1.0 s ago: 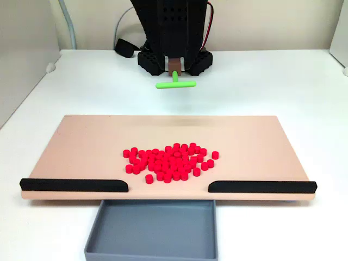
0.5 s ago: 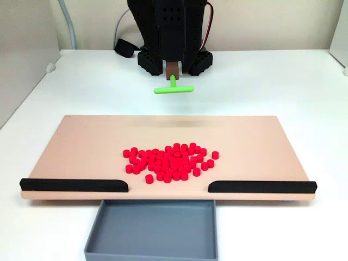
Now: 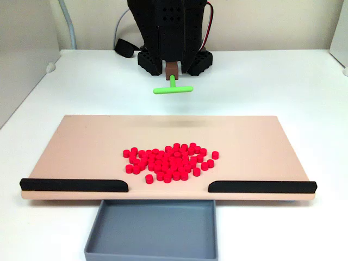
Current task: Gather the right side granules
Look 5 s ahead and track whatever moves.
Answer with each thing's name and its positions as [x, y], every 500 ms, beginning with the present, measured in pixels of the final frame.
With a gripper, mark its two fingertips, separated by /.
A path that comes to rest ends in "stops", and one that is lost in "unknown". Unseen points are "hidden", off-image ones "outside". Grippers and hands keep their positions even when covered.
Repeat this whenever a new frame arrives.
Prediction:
green T-shaped pusher with brown handle: [172, 80] [171, 81] [171, 81] [169, 81] [154, 83] [117, 97] [98, 112] [91, 129] [90, 140] [97, 146] [110, 149]
gripper: [165, 69]/[172, 69] [163, 70]/[171, 70] [163, 70]/[172, 70] [163, 70]/[170, 70] [141, 70]/[148, 69] [92, 87]/[97, 84] [65, 116]/[70, 113] [63, 131]/[69, 126] [67, 143]/[73, 139] [73, 149]/[78, 145] [89, 154]/[93, 149]

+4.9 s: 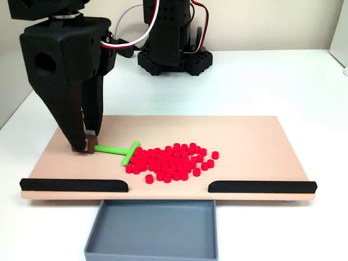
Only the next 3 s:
green T-shaped pusher with brown handle: [107, 148] [119, 151] [126, 152] [133, 124] [141, 96] [163, 87] [177, 81]
gripper: [85, 153]/[90, 148] [99, 156]/[103, 151] [107, 157]/[110, 152] [93, 141]/[98, 136] [122, 90]/[131, 89] [168, 78]/[176, 78] [169, 71]/[178, 72]

